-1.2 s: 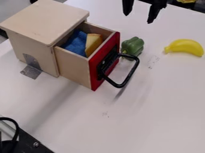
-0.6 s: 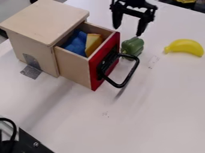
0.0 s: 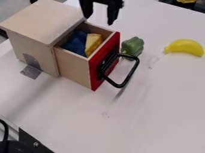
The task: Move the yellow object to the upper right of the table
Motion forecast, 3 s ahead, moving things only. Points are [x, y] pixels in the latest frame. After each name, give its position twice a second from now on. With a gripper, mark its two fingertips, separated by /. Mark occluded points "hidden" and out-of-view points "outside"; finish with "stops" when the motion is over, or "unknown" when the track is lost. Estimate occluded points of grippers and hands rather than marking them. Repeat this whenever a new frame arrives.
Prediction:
yellow cheese wedge: [93, 44] [93, 45] [95, 44] [98, 38] [120, 33] [147, 27] [164, 23]
black robot gripper: [87, 18]/[110, 25] [71, 40]/[92, 47] [73, 48]/[90, 55] [83, 41]/[92, 45] [107, 35]/[115, 38] [136, 30]/[142, 32] [153, 27]/[159, 29]

